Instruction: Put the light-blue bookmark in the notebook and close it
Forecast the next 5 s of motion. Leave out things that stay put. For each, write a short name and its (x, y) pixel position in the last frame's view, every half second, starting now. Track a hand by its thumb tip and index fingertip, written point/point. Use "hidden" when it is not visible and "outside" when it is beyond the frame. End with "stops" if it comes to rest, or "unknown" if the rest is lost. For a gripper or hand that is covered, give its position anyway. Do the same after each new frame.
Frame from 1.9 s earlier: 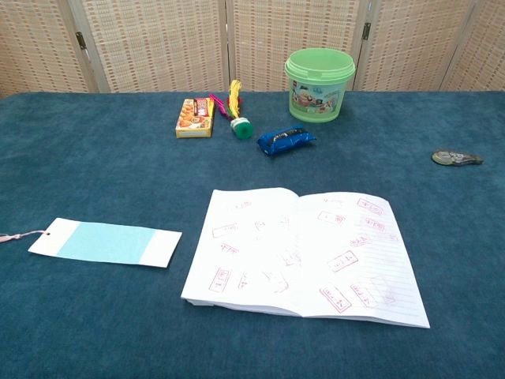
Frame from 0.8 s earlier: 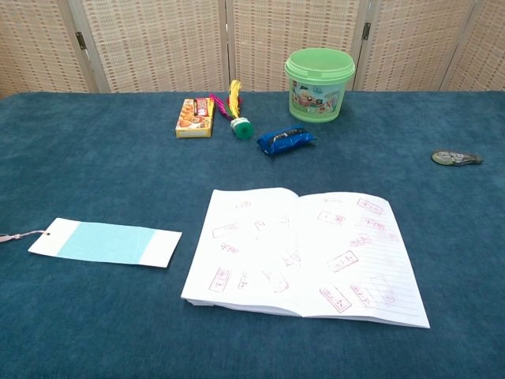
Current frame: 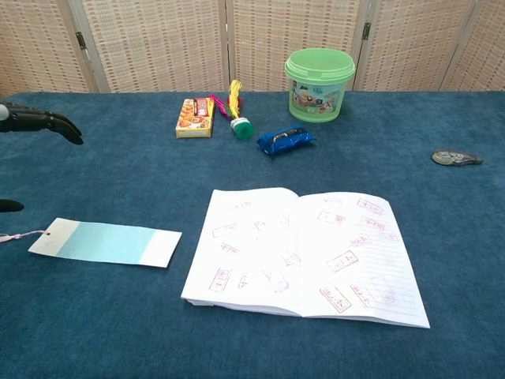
light-blue bookmark with pink tassel: (106, 243) (106, 243) (106, 243) (106, 243) (106, 243) (106, 243) (109, 238) (116, 217) (164, 192) (226, 155) (270, 155)
left robot hand: (23, 207)/(82, 143) (65, 241)/(125, 185) (79, 259)/(131, 213) (86, 265)/(135, 219) (92, 267)/(137, 223) (98, 265)/(138, 225) (102, 260)/(139, 222) (105, 240)/(143, 203) (147, 216)/(192, 179) (210, 177)/(252, 144) (255, 174)/(295, 144)

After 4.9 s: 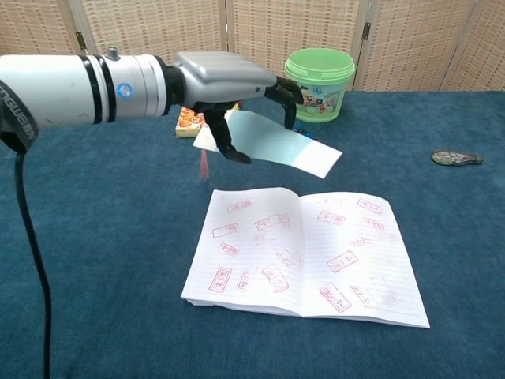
light-blue bookmark with pink tassel: (264, 141) (294, 212) (309, 227) (321, 240) stops
left robot hand: (250, 161)/(289, 130) (272, 227)/(319, 200) (288, 239)/(335, 213) (301, 243)/(352, 212) (275, 205)/(333, 142) (147, 133)/(170, 60) (38, 129)/(48, 53) outside outside outside outside
right robot hand: outside outside outside outside outside outside (503, 186)/(497, 149) (421, 201)/(397, 183) (302, 219)/(278, 218) (267, 219)/(251, 220) (261, 215)/(248, 216)

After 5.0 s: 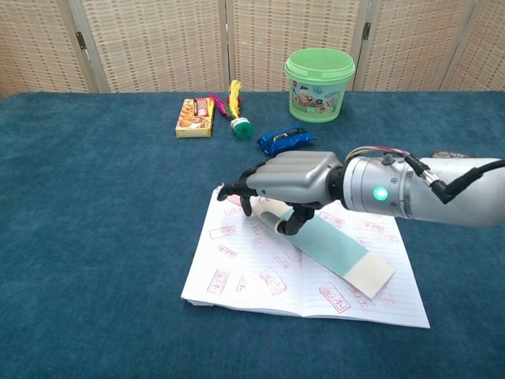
light-blue bookmark with pink tassel: (322, 242) (334, 240) (334, 240) (336, 240) (342, 238) (342, 238) (342, 238) (341, 239) (331, 243) (326, 245) (326, 245)
right robot hand: (261, 215)/(248, 216) (294, 195)/(281, 197) (286, 199)/(272, 200) (285, 201)/(272, 202) (305, 198)/(290, 195) (356, 214)/(333, 200) (407, 252)/(378, 233) (407, 268)/(378, 249) (393, 281)/(362, 261) (376, 260)/(346, 242) (350, 217)/(325, 202)

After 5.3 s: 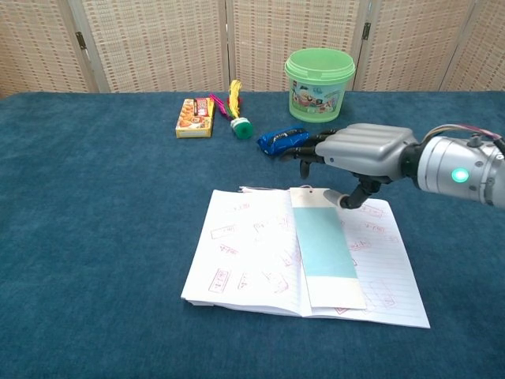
left robot hand: outside outside outside outside outside (82, 214)/(131, 152) (126, 252)/(182, 199) (150, 285)/(211, 231) (173, 298)/(240, 231) (190, 301)/(254, 236) (202, 294)/(255, 237)
right robot hand: (324, 193)/(304, 179) (320, 197)/(304, 184) (330, 203)/(313, 189) (349, 184)/(326, 162) (401, 162)/(365, 118) outside outside outside outside outside outside

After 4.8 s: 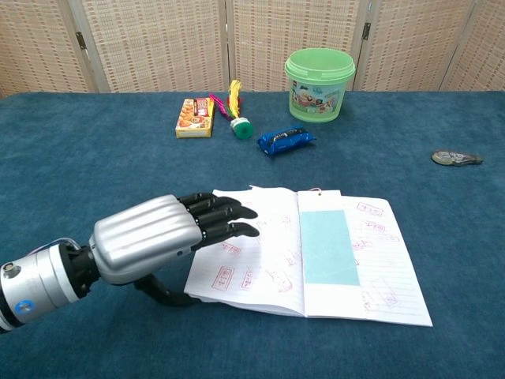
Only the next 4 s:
light-blue bookmark with pink tassel: (330, 251) (335, 249) (339, 249) (298, 258) (260, 262) (269, 269) (269, 272) hidden hidden
notebook with white and orange cover: (306, 255) (315, 251) (325, 248) (288, 254) (252, 252) (279, 263) (294, 267) (297, 280) (297, 280)
left robot hand: (198, 298)/(259, 234) (212, 283)/(252, 243) (237, 254)/(252, 252) (195, 235)/(211, 227) (162, 223)/(176, 221) (215, 238)/(229, 237) (248, 249)/(289, 228) (238, 229)/(300, 133) (107, 167)/(130, 78)

